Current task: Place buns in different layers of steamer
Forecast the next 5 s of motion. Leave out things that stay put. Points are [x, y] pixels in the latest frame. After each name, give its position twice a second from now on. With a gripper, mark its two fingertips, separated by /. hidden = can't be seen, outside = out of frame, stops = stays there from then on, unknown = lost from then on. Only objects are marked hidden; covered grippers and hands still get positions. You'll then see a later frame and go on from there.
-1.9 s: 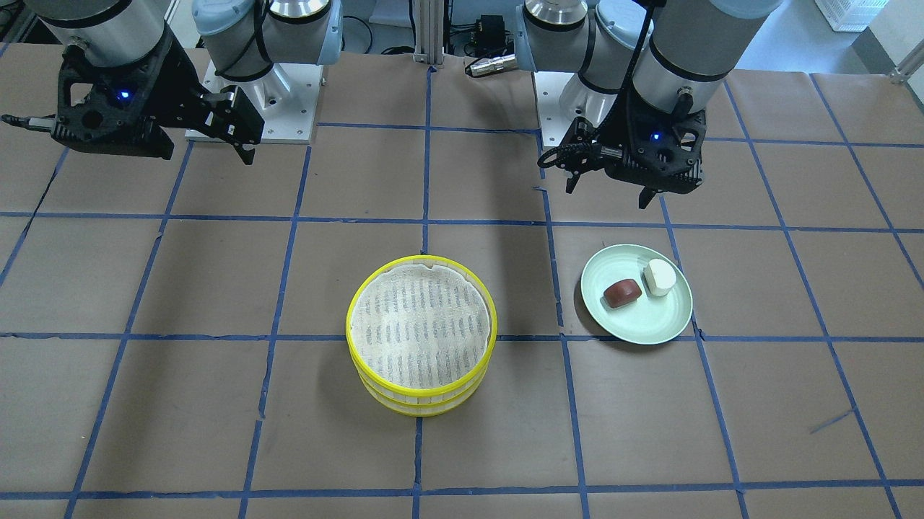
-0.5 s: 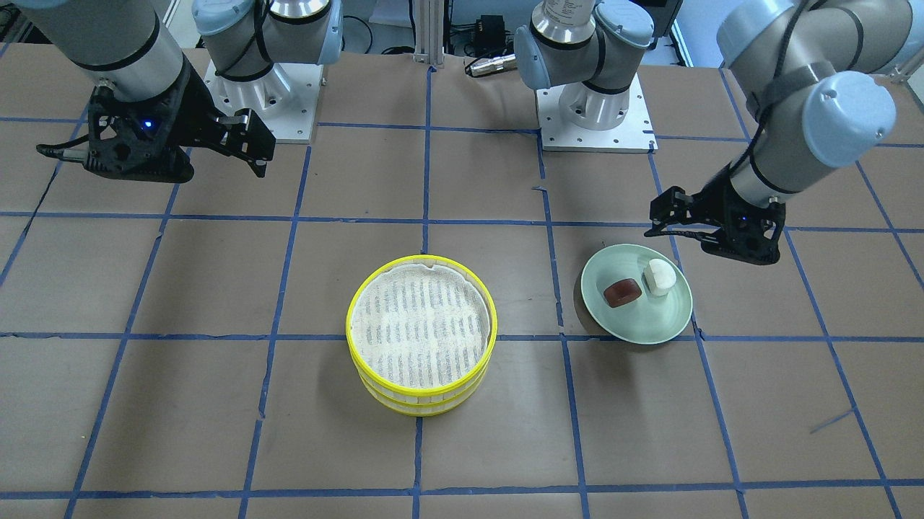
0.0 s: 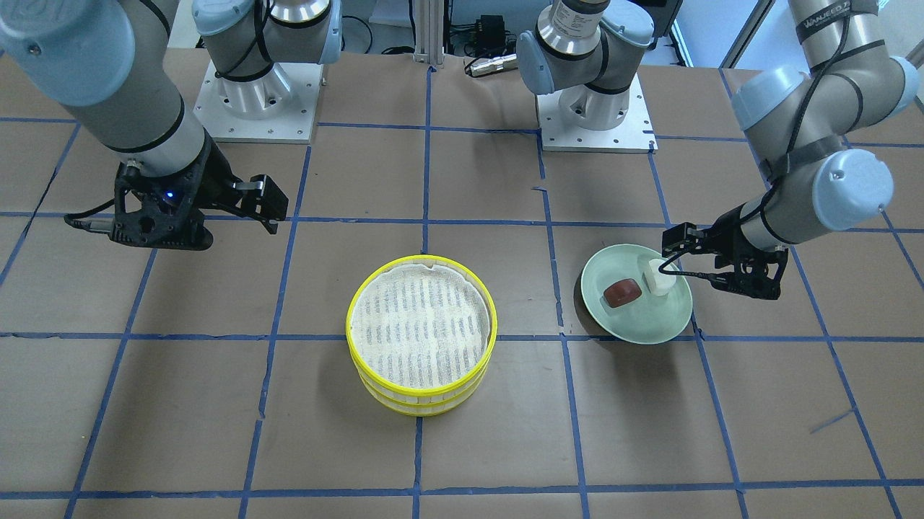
yellow-rimmed steamer layer: [422, 330] [422, 330] [422, 330] [420, 331] [416, 332] [412, 333] [313, 313] [237, 300] [216, 300] [195, 300] [219, 304]
white bun: [660, 275] [660, 275] [660, 275] hidden hidden hidden hidden [616, 285] [535, 320] [454, 354] [426, 366]
robot's left gripper: [708, 264]/[661, 255] [692, 271]/[648, 263] [688, 273]/[649, 267] [681, 274]/[650, 268] [671, 274]/[657, 272] [677, 283]/[674, 283] [678, 271]/[675, 270] [619, 257]/[617, 257] [519, 303]/[517, 303] [438, 347]/[436, 347] [442, 338]/[414, 338]
robot's right gripper: [282, 249]/[214, 245] [340, 303]/[275, 299] [372, 327]/[312, 324] [374, 338]/[321, 335] [362, 339]/[336, 338] [343, 330]/[337, 330] [257, 304]/[251, 304] [133, 295]/[126, 296] [113, 302]/[107, 303] stops

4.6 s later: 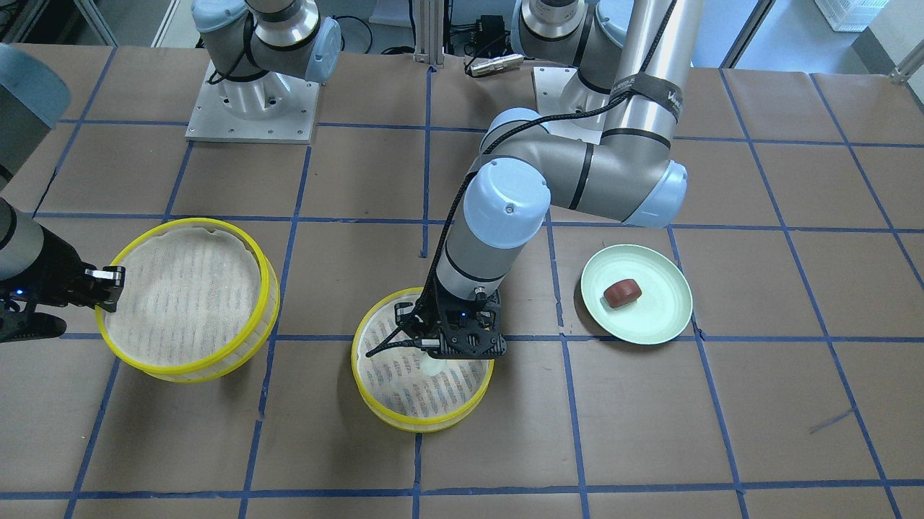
yellow-rimmed steamer layer: [189, 300] [230, 306] [271, 313] [320, 322] [393, 341] [421, 346] stops
white bun: [432, 363] [424, 368] [417, 372] [411, 375] hidden hidden hidden hidden hidden hidden hidden
brown bun: [622, 293] hidden hidden hidden [622, 293] [622, 293] [622, 293] [622, 293] [622, 293] [622, 293] [592, 292]
robot's left gripper: [431, 345]/[425, 345] [461, 338]/[417, 338] [581, 324]/[523, 320] [658, 288]/[606, 281] [664, 282]/[615, 275] [660, 280]/[611, 273] [652, 276]/[605, 269] [648, 274]/[602, 267] [645, 278]/[600, 271] [641, 293]/[603, 287] [633, 299]/[622, 297]
robot's right gripper: [114, 308]/[108, 308] [119, 305]/[113, 306] [208, 307]/[202, 306] [309, 328]/[303, 327] [346, 335]/[340, 334] [352, 332]/[347, 331] [354, 330]/[349, 329] [356, 328]/[350, 327] [363, 329]/[342, 325] [340, 313]/[277, 303] [258, 240]/[183, 233]

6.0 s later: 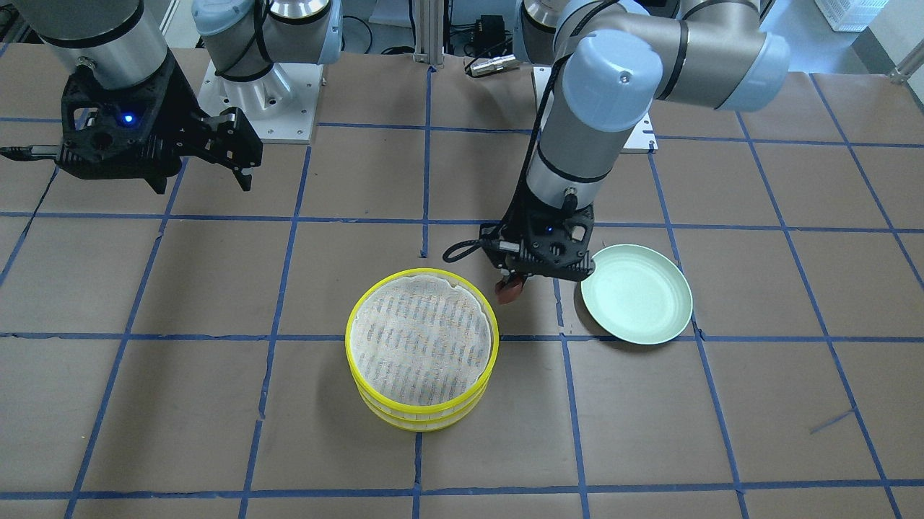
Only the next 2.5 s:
brown bun: [510, 288] [461, 344] [435, 379] stops
robot's left gripper: [509, 290]/[502, 288] [452, 331]/[436, 328] [472, 332]/[414, 322] [501, 321]/[436, 307] [577, 298]/[511, 282] [636, 223]/[568, 213]

